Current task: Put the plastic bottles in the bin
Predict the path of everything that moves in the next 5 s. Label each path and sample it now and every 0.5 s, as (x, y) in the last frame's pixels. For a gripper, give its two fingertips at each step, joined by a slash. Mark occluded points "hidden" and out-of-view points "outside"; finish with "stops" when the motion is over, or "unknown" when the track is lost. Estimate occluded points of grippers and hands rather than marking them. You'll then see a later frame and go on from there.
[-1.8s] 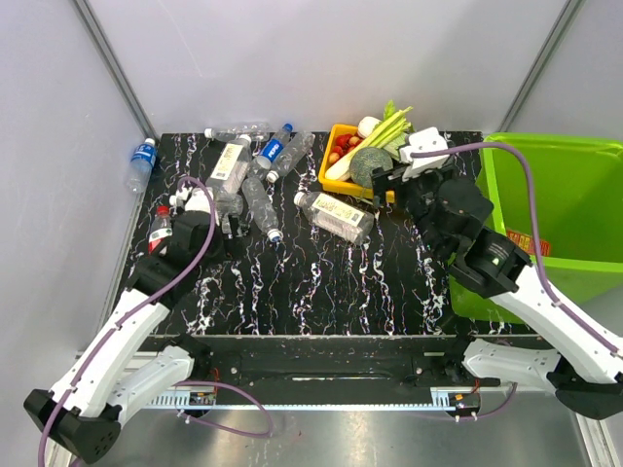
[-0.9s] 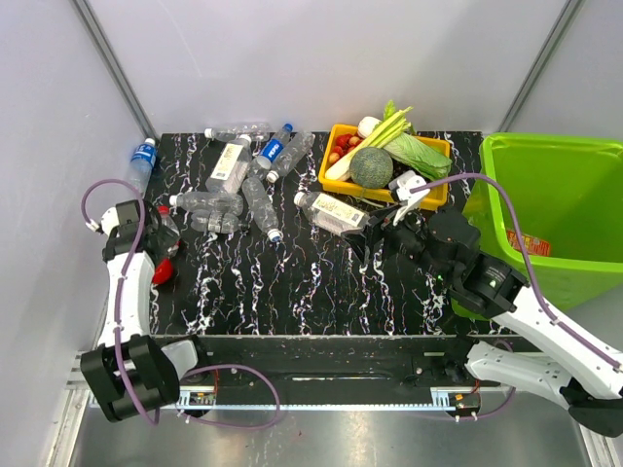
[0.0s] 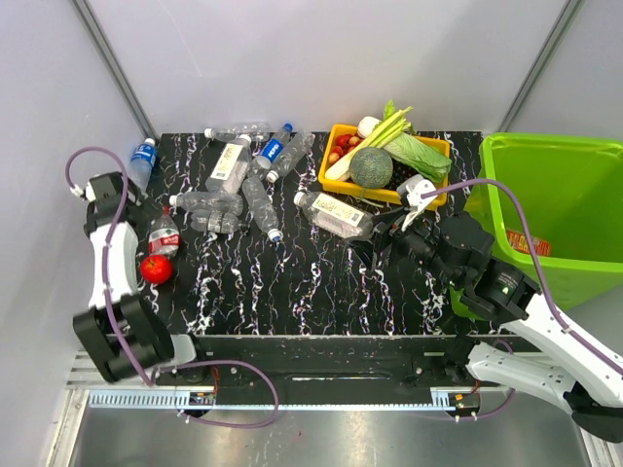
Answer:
clear bottle with red label and red cap: (165, 232) (165, 232) (165, 233) (169, 235) (169, 232) (169, 228) (167, 210) (217, 206) (271, 245) (278, 260) (281, 244)
robot's left gripper: (131, 241)/(155, 216) (142, 241)/(167, 223) (150, 246)/(175, 231) (156, 237)/(169, 229) (162, 227)/(162, 227) (162, 223)/(162, 223) (159, 205)/(159, 205) (210, 201)/(210, 201) (265, 238)/(265, 238) (270, 250)/(270, 250) (254, 248)/(277, 252)
robot's right gripper: (347, 238)/(371, 218) (346, 239)/(369, 219) (347, 239)/(372, 218) (345, 243)/(369, 221) (343, 242)/(366, 219) (342, 242)/(365, 220) (343, 239)/(367, 220) (334, 236)/(359, 219) (293, 231)/(316, 221) (272, 223)/(283, 222) (272, 213)/(281, 212)

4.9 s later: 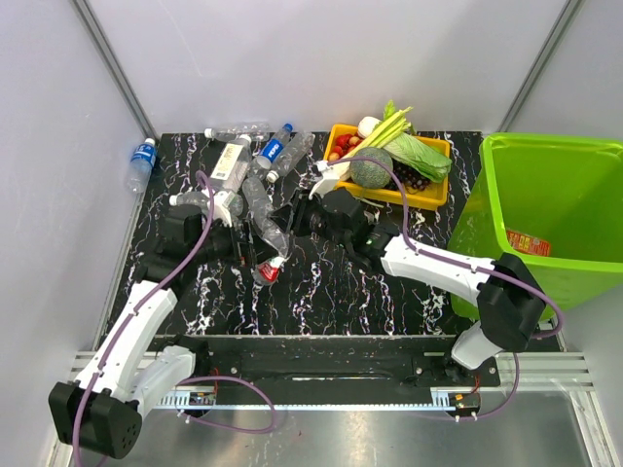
clear bottle with red label and red cap: (274, 252) (329, 189) (424, 148) hidden hidden hidden hidden hidden hidden hidden hidden
robot's left gripper: (255, 248)/(277, 252) (252, 248)/(276, 252) (254, 249)/(278, 254) (254, 250)/(278, 254) (252, 249)/(276, 253) (234, 247)/(263, 250) (223, 243)/(253, 246) (211, 244)/(243, 246) stops
robot's right gripper: (270, 215)/(279, 214) (329, 153)/(341, 151) (436, 96)/(454, 94) (519, 102)/(539, 102) (513, 135)/(545, 133) (474, 128)/(514, 123) (366, 153)/(398, 140) (327, 196)/(357, 178) (326, 219)/(350, 199) (332, 222)/(354, 202) (333, 228)/(352, 208)

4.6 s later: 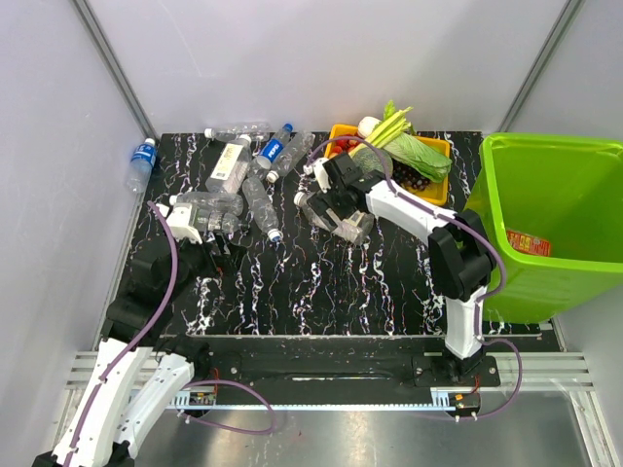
large clear bottle with cream label: (335, 216) (335, 219) (332, 209) (382, 122) (465, 88) (557, 96) (547, 131) hidden hidden (527, 237) (527, 237)
robot's left gripper: (213, 244)/(245, 247) (214, 244)/(245, 247) (213, 244)/(245, 247) (213, 244)/(245, 247) (212, 244)/(244, 246) (211, 244)/(243, 246) (211, 244)/(243, 246) (215, 246)/(247, 248) (232, 247)/(261, 242) (256, 236)/(280, 227) (266, 242)/(287, 231)
robot's right gripper: (331, 224)/(352, 204) (334, 228)/(350, 212) (330, 219)/(347, 205) (375, 144)/(403, 133) (444, 109)/(479, 109) (533, 123)/(573, 136) (525, 142)/(572, 156) (501, 138)/(552, 146) (431, 143)/(461, 139) (376, 195)/(396, 187) (376, 204)/(396, 197)

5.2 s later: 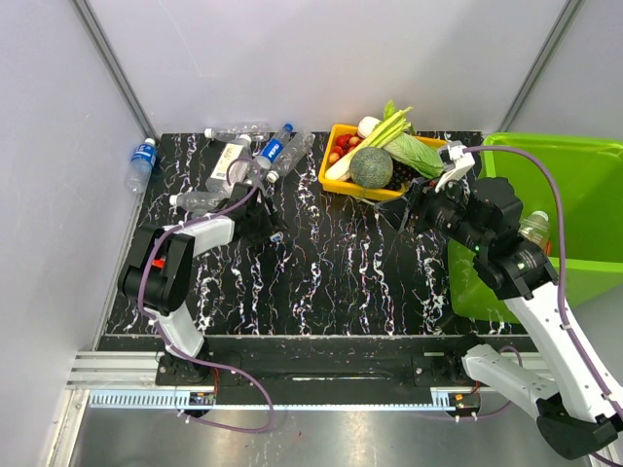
clear unlabelled bottle with blue-white cap: (263, 207) (266, 201) (269, 189) (264, 191) (264, 205) (265, 211) (267, 212) (275, 213) (332, 186) (436, 139) (507, 126)
robot's left gripper: (270, 238)/(287, 228) (275, 240)/(283, 236) (278, 221)/(286, 219) (261, 236)/(270, 237) (258, 254)/(267, 257) (256, 254)/(264, 258) (252, 252)/(262, 256) (256, 254)/(264, 258) (246, 250)/(273, 262) stops
robot's right gripper: (376, 205)/(395, 198) (378, 207)/(398, 201) (376, 217)/(398, 209) (345, 207)/(362, 199) (284, 209)/(302, 202) (257, 202)/(281, 197) (258, 197)/(284, 199) (257, 194)/(269, 198) (300, 168)/(316, 169) (419, 118)/(449, 119) (520, 110)/(555, 115)

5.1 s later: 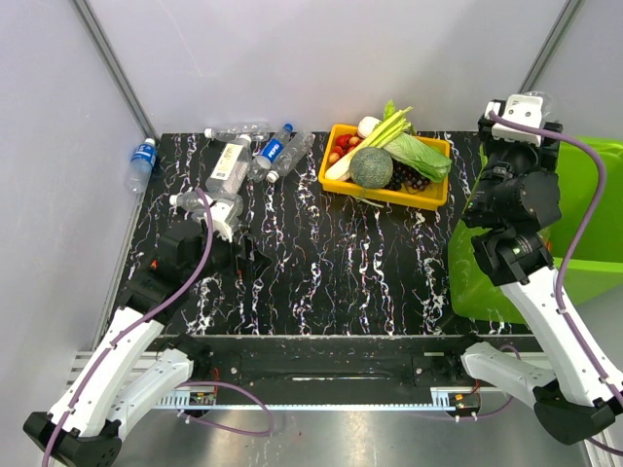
clear unlabelled bottle with blue-white cap: (519, 125) hidden (521, 214) stops
small clear bottle with black cap: (218, 223) (218, 223) (218, 223) (218, 223) (218, 223) (218, 225) (220, 228) (237, 226) (262, 239) (267, 241) (269, 240)
robot's left gripper: (243, 248)/(271, 260) (236, 247)/(266, 257) (211, 245)/(245, 248) (189, 248)/(221, 232) (197, 235)/(213, 212) (196, 228)/(209, 206) (205, 234)/(214, 219) (224, 228)/(236, 216) (256, 235)/(267, 228) (263, 234)/(272, 231) (261, 231)/(272, 229)
robot's right gripper: (519, 116)/(557, 121) (500, 118)/(556, 123) (409, 129)/(447, 123) (325, 204)/(355, 191) (334, 234)/(368, 223) (345, 221)/(380, 213) (341, 226)/(375, 216) (332, 233)/(365, 223) (308, 240)/(334, 234) (265, 248)/(285, 244) (255, 254)/(268, 251)

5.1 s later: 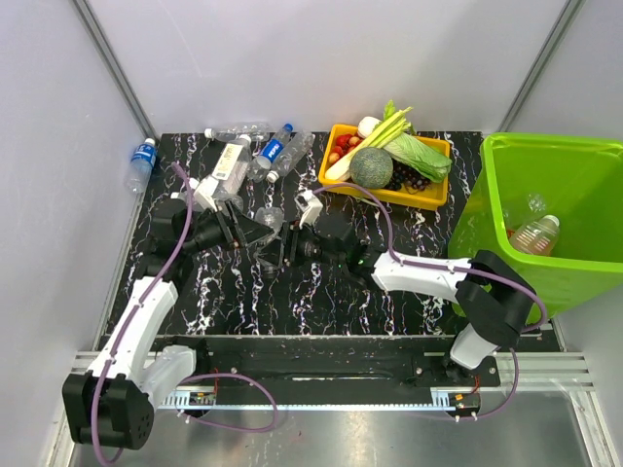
small clear bottle with black cap: (269, 239) (305, 207) (365, 145) (457, 107) (510, 99) hidden hidden hidden (516, 225) stops
robot's left gripper: (260, 232)/(272, 229) (245, 238)/(265, 236) (227, 242)/(252, 242) (226, 246)/(252, 245) (226, 249)/(252, 248) (230, 251)/(256, 249) (228, 250)/(254, 249) (227, 249)/(253, 248) (225, 250)/(252, 246) (213, 228)/(237, 208) (195, 230)/(206, 203)
robot's right gripper: (257, 254)/(270, 250) (285, 234)/(301, 231) (338, 163)/(359, 163) (437, 119)/(467, 122) (493, 128)/(524, 133) (508, 157)/(556, 168) (478, 138)/(525, 150) (387, 144)/(426, 146) (332, 203)/(366, 196) (328, 223)/(359, 215) (323, 235)/(349, 220)

